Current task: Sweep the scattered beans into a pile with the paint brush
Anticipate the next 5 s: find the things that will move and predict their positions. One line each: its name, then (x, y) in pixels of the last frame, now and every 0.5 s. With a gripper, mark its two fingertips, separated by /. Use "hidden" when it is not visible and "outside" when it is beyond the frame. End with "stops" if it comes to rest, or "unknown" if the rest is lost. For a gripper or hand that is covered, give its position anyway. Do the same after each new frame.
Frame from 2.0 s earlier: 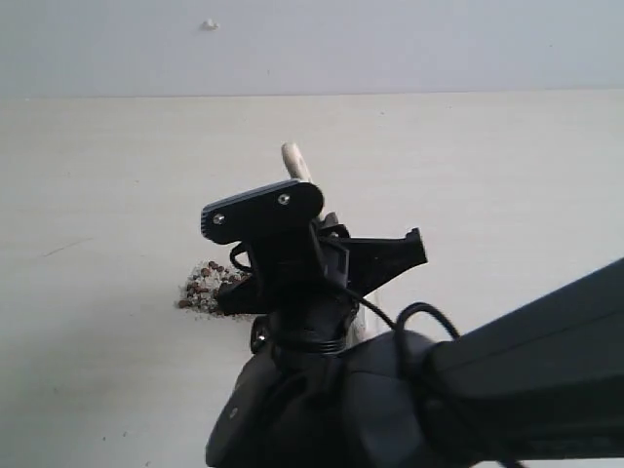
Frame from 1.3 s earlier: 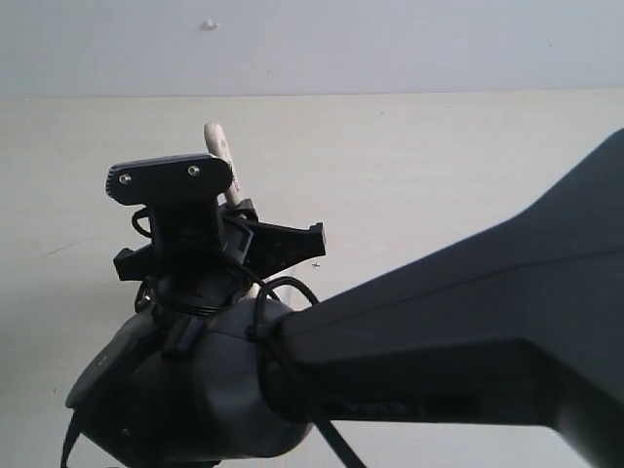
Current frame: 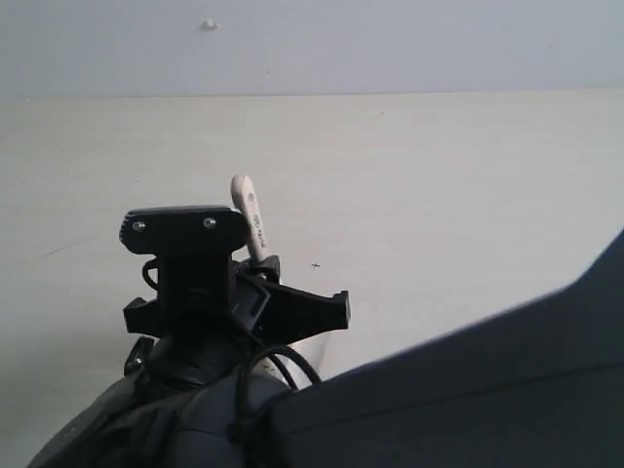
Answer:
wooden paint brush: (278, 304) (245, 264) (228, 253) (214, 288) (200, 322) (217, 286) (235, 263) (316, 132) (293, 189) (289, 198) (282, 168)
robot's right gripper: (254, 270)/(269, 269) (234, 232)/(248, 233) (162, 178)/(176, 169) (69, 247)/(81, 231) (152, 323)/(158, 307) (194, 267)/(201, 255) (215, 243)/(222, 232) (295, 108)/(305, 99) (276, 163)/(286, 157) (269, 172)/(280, 167) (266, 136)/(278, 132)

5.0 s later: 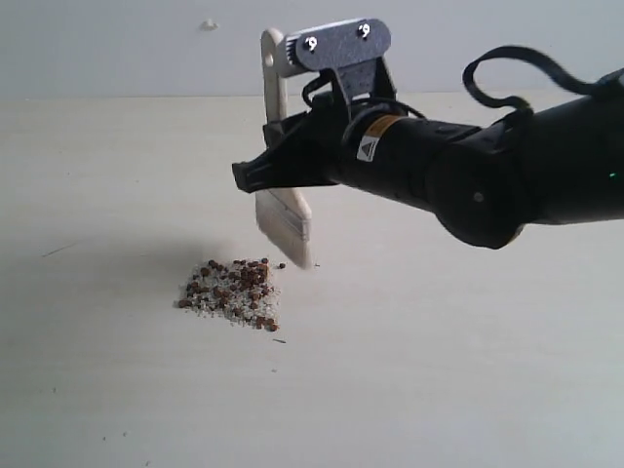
wooden paint brush: (282, 168) (412, 172) (464, 192) (373, 173) (323, 203) (291, 194) (395, 148) (606, 150) (533, 219) (461, 288) (401, 343)
robot's right gripper: (266, 136)/(278, 132) (378, 112)/(390, 111) (495, 158)/(507, 156) (326, 147)/(337, 144) (301, 168)/(313, 167) (284, 151)/(296, 151) (348, 94)/(361, 90) (613, 56)/outside (462, 150)/(475, 143) (388, 156)/(398, 158) (384, 288)/(392, 290)

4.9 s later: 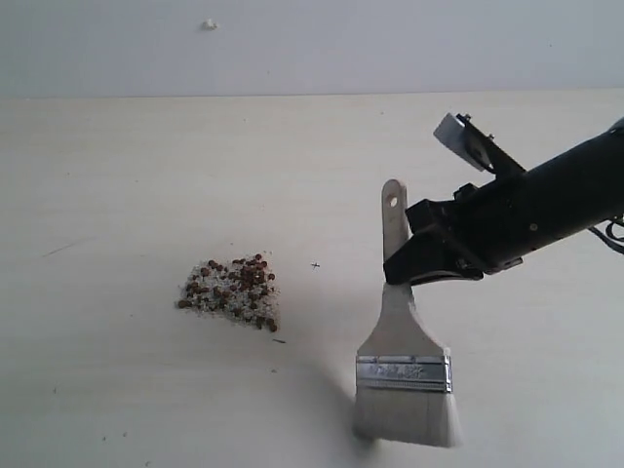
robot's right gripper: (385, 276)/(393, 278) (373, 283)/(381, 285) (379, 277)/(387, 280) (380, 272)/(389, 275) (389, 272)/(408, 277) (551, 206)/(551, 206) outside outside outside stops

